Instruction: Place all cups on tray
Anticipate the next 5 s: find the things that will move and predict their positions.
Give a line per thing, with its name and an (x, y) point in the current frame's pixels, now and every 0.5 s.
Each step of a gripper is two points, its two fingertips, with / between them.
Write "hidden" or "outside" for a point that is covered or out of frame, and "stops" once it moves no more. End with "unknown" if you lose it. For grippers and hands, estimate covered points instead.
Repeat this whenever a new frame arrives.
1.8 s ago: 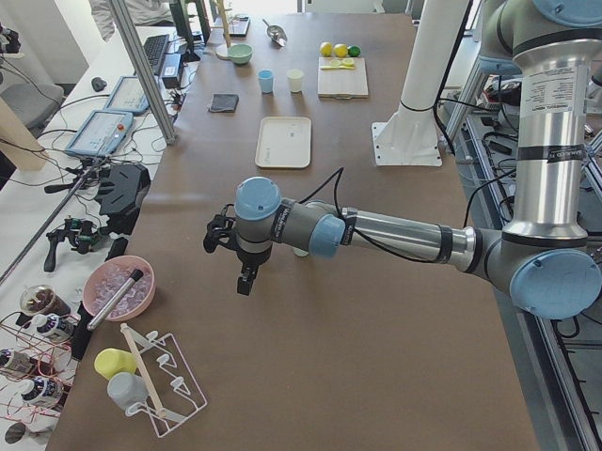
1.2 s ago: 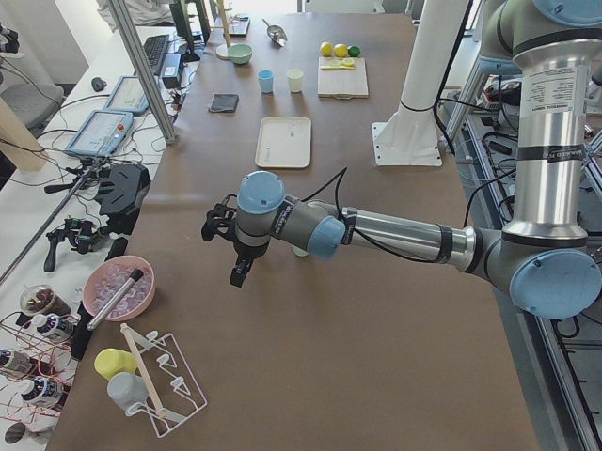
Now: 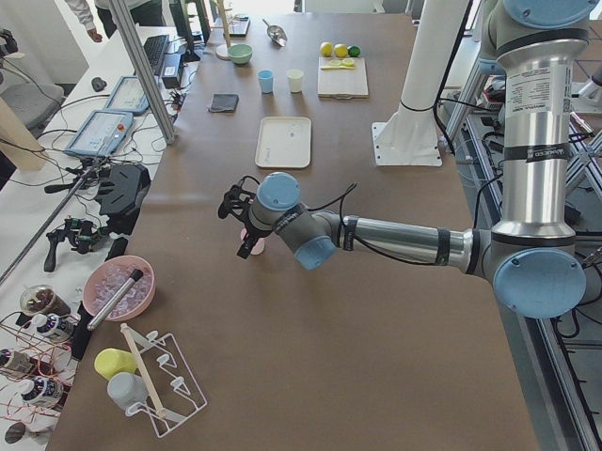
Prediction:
green cup: hidden hidden (301, 243) (301, 243) (301, 243) (301, 243) (301, 243) (301, 243) (299, 228) (298, 209) (289, 170)
cream cup: (295, 81) (295, 81) (295, 81) (295, 81) (295, 81) (295, 81) (295, 81) (295, 81) (293, 75) (290, 67) (290, 75)
robot's left gripper: (244, 251)/(258, 226) (283, 266)/(291, 239) (294, 263)/(299, 240) (295, 261)/(301, 239) (295, 259)/(301, 238) (295, 259)/(301, 238) (296, 260)/(302, 238) (300, 261)/(305, 246) (302, 248)/(302, 248) (298, 224)/(298, 223) (286, 175)/(286, 175)
robot's right gripper: (294, 13)/(295, 6) (294, 41)/(297, 34) (294, 50)/(297, 41) (293, 57)/(295, 48) (293, 70)/(294, 60) (294, 74)/(295, 65) (295, 77)/(296, 68) (296, 78)/(296, 71) (295, 75)/(295, 74) (291, 63)/(291, 63) (290, 71)/(290, 71)

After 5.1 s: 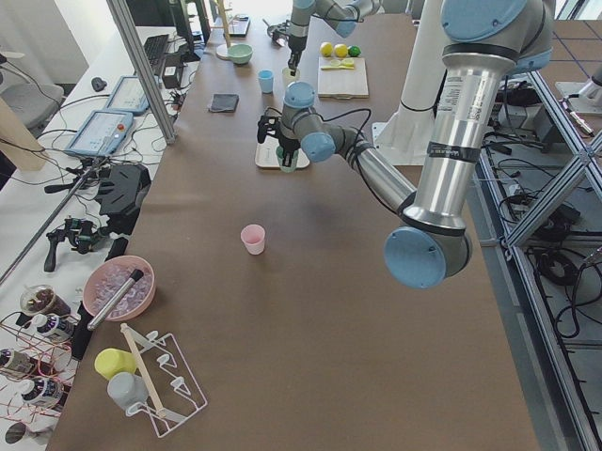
green cup: (287, 160) (295, 147) (300, 139) (297, 143) (296, 145) (296, 145) (297, 148) stops
cream cup: (291, 78) hidden hidden hidden hidden hidden hidden hidden hidden (293, 117) (293, 117)
robot's left gripper: (285, 166)/(285, 166) (299, 144)/(299, 144) (300, 144)/(300, 143) (296, 148)/(296, 148) (295, 149)/(295, 149) (295, 150)/(295, 149) (295, 150)/(295, 150) (294, 150)/(295, 141) (285, 146)/(287, 128) (259, 167)/(266, 149) (231, 213)/(243, 194)
robot's right gripper: (292, 75)/(292, 75) (302, 91)/(302, 90) (299, 99)/(299, 98) (296, 103)/(297, 102) (294, 109)/(294, 109) (294, 111)/(295, 110) (295, 114)/(298, 110) (291, 108)/(297, 100) (280, 86)/(287, 77) (271, 58)/(275, 48) (267, 49)/(269, 38)

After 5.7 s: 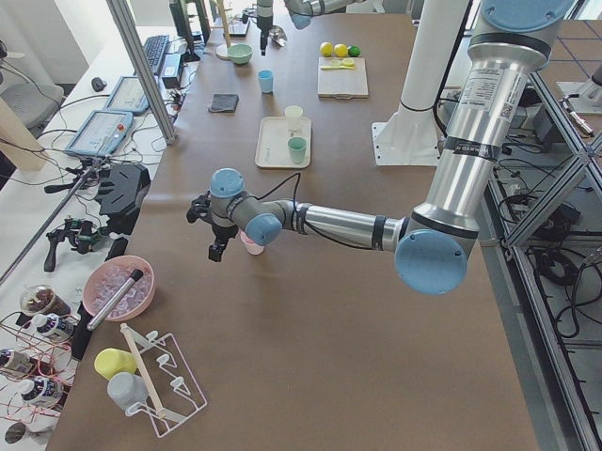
pink cup: (253, 240) (253, 240) (253, 240) (253, 240) (253, 240) (253, 240) (253, 237) (255, 226) (256, 214) (261, 195) (271, 164)
robot's left gripper: (218, 259)/(232, 238) (233, 255)/(244, 232) (244, 260)/(254, 237) (244, 259)/(254, 237) (243, 260)/(253, 238) (243, 260)/(253, 238) (244, 257)/(251, 242) (248, 248)/(248, 248) (251, 235)/(251, 234) (255, 195)/(255, 195) (266, 161)/(266, 160)
robot's right gripper: (263, 56)/(265, 46) (264, 57)/(266, 47) (267, 61)/(268, 52) (267, 66)/(269, 57) (267, 70)/(269, 62) (268, 73)/(270, 66) (269, 76)/(270, 72) (270, 75)/(270, 74) (267, 69)/(267, 69) (267, 70)/(267, 70) (273, 83)/(273, 82)

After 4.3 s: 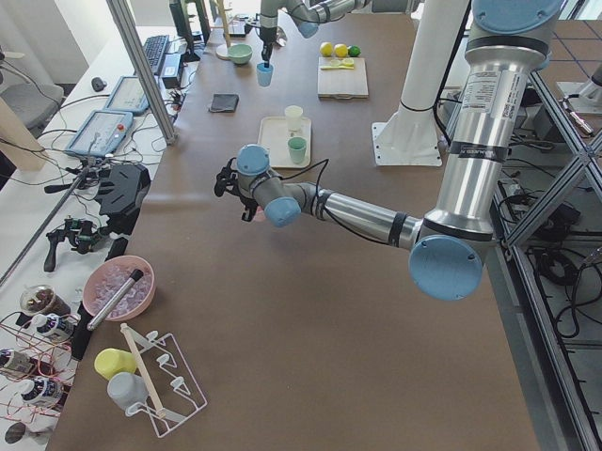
pink cup: (257, 208) (266, 177) (276, 147) (281, 142) (282, 141) (281, 143) (279, 145) (276, 148) stops
blue cup: (264, 74) hidden hidden hidden hidden (271, 105) hidden hidden hidden hidden (273, 117)
robot's left gripper: (252, 214)/(252, 214) (261, 173)/(261, 173) (273, 151)/(273, 150) (280, 144)/(280, 144) (282, 144)/(282, 144) (280, 146)/(280, 146) (274, 150)/(274, 149) (273, 149)/(273, 149) (273, 150)/(273, 147) (271, 148)/(272, 132) (262, 149)/(266, 131)
robot's right gripper: (266, 68)/(266, 68) (270, 78)/(270, 77) (278, 91)/(279, 91) (283, 100)/(283, 100) (277, 100)/(277, 99) (272, 105)/(273, 104) (272, 106)/(273, 106) (275, 109)/(275, 109) (272, 112)/(276, 106) (264, 104)/(271, 94) (259, 73)/(264, 64)

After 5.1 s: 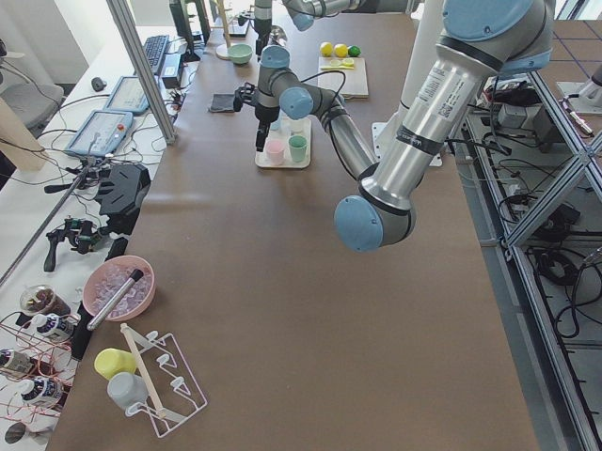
long metal reacher stick: (47, 222) (47, 222) (47, 222) (47, 222) (47, 222) (47, 222) (49, 219) (50, 209) (58, 203) (59, 200) (56, 197)
robot's left gripper: (259, 152)/(264, 134) (242, 187)/(253, 168) (248, 258)/(260, 233) (269, 312)/(276, 281) (296, 336)/(297, 301) (300, 341)/(300, 306) (295, 340)/(296, 304) stops
robot's right gripper: (260, 62)/(264, 53) (274, 28)/(273, 18) (294, 10)/(291, 0) (313, 6)/outside (316, 7)/outside (313, 7)/outside stops

